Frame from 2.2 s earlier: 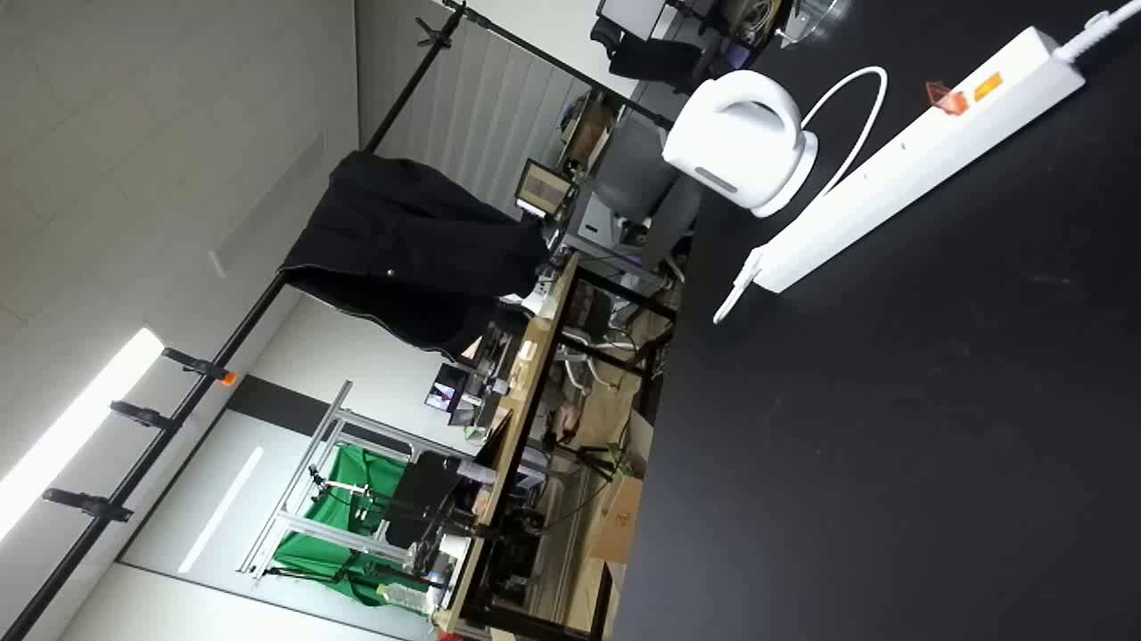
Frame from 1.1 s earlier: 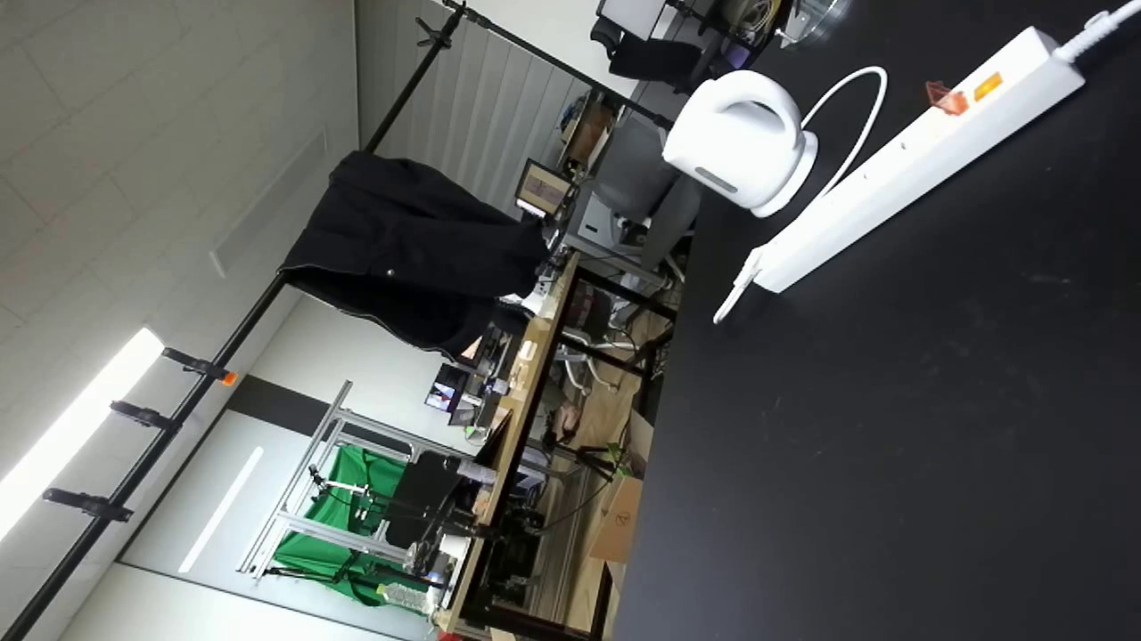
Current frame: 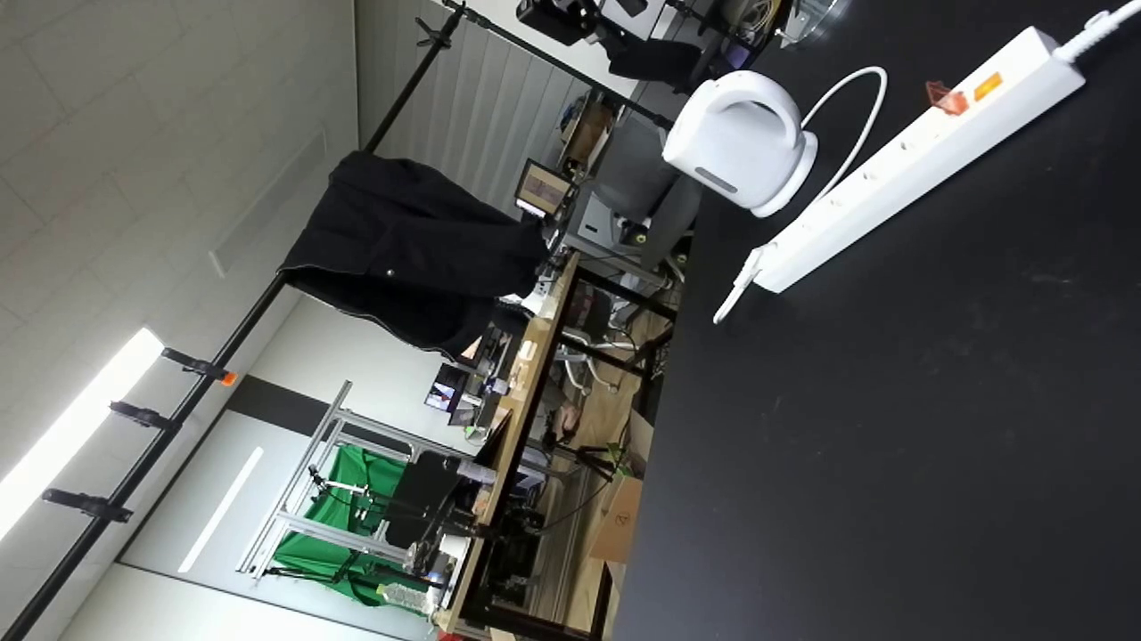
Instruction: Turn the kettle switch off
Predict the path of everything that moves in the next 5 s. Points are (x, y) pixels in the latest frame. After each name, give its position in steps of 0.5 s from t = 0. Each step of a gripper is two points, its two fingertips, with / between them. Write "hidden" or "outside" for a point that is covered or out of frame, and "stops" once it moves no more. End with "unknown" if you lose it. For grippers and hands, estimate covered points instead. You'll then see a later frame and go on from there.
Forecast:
black robot gripper: (635, 41)/(644, 7) (636, 43)/(641, 34) (639, 44)/(644, 36) (645, 41)/(651, 31) (642, 32)/(653, 20) (666, 52)/(677, 37) (689, 71)/(701, 53) (709, 74)/(718, 61) (716, 74)/(724, 64) stops

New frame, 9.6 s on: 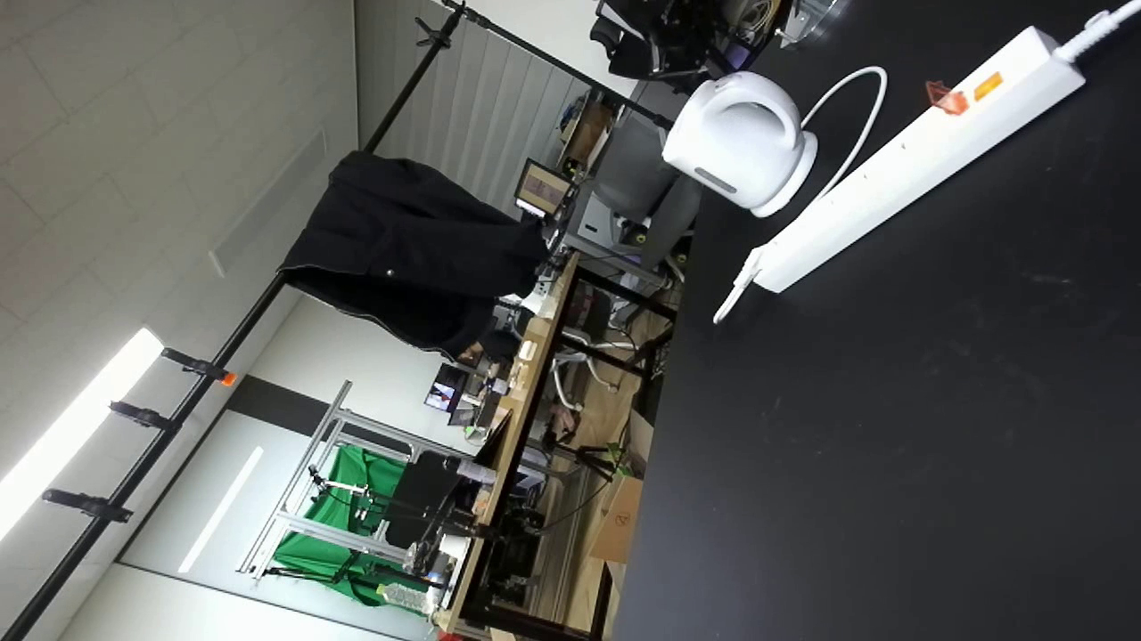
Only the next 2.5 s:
black robot gripper: (726, 77)/(733, 69) (732, 80)/(739, 73) (748, 74)/(755, 66) (764, 67)/(771, 59) (777, 61)/(784, 53) outside

